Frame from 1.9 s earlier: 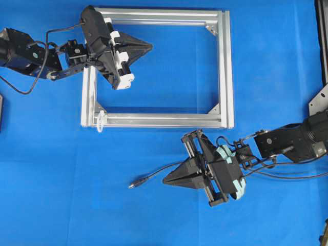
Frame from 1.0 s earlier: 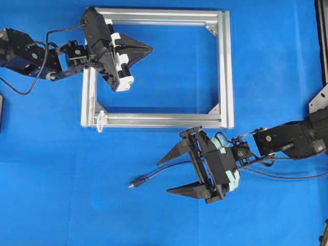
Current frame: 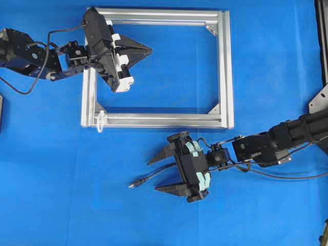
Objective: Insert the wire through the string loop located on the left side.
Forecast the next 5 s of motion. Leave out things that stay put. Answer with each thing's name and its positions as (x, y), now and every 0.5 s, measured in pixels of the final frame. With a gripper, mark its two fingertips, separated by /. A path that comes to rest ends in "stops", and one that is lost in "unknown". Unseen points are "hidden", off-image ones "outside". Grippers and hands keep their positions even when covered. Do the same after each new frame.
black wire with plug: (229, 166) (228, 168) (227, 169) (227, 167) (227, 165) (227, 165) (227, 165) (229, 150) (232, 137) (228, 138) (220, 139)
robot's right gripper: (156, 192)/(149, 166) (152, 176)/(152, 175) (153, 176)/(153, 175) (153, 174)/(153, 173) (155, 173)/(155, 172) (156, 173)/(155, 172) (155, 173)/(155, 172) (155, 158)/(155, 157) (155, 121)/(155, 120) (146, 120)/(146, 119) (129, 121)/(129, 120)

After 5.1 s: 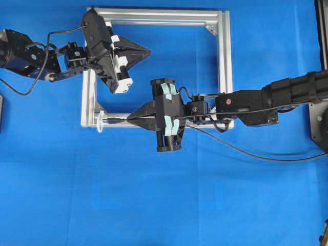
black wire with plug: (218, 139) (218, 139) (218, 139) (217, 139) (216, 139) (207, 143) stops
robot's left gripper: (150, 52)/(151, 54) (150, 52)/(151, 54) (150, 52)/(151, 54) (150, 52)/(151, 54) (150, 52)/(151, 54) (150, 52)/(151, 54) (150, 52)/(151, 54) (133, 54)/(134, 56) (101, 61)/(101, 63) (81, 55)/(82, 57) (83, 96)/(83, 98)
robot's right gripper: (128, 121)/(128, 120) (128, 121)/(128, 120) (128, 121)/(128, 120) (128, 121)/(128, 120) (123, 121)/(123, 120) (106, 124)/(106, 123) stops

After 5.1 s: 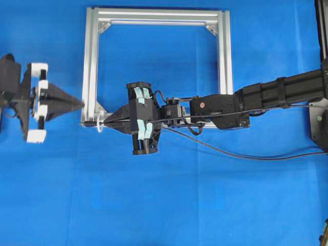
black wire with plug: (205, 143) (205, 143) (205, 143) (205, 143) (205, 143) (205, 143) (205, 143) (205, 144) (201, 145) (191, 147) (176, 149)
robot's left gripper: (82, 108)/(81, 110) (81, 116)/(80, 118) (83, 102)/(78, 137) (94, 109)/(91, 142) (95, 110)/(92, 143) (95, 111)/(92, 142) (95, 124)/(95, 129) (95, 124)/(95, 129) (90, 124)/(90, 129) (68, 121)/(67, 126) (37, 116)/(35, 121)
robot's right gripper: (104, 124)/(104, 124) (104, 124)/(104, 124) (105, 124)/(105, 124) (105, 124)/(105, 123) (104, 124)/(104, 123) (104, 124)/(104, 123) (104, 124)/(104, 124) (105, 127)/(105, 121) (106, 141)/(107, 107) stops

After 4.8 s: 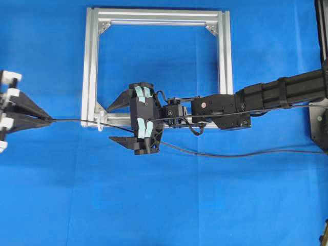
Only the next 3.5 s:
black wire with plug: (180, 149) (168, 148) (169, 148) (176, 149) stops
robot's left gripper: (48, 119)/(48, 124) (23, 113)/(21, 119) (24, 112)/(23, 118) (28, 99)/(19, 133) (29, 97)/(20, 132) (30, 90)/(21, 127) stops
robot's right gripper: (107, 141)/(108, 107) (107, 140)/(108, 107) (107, 140)/(108, 107) (107, 140)/(108, 107) (103, 137)/(104, 101) (98, 122)/(100, 83) (98, 116)/(101, 76) (98, 115)/(101, 74)

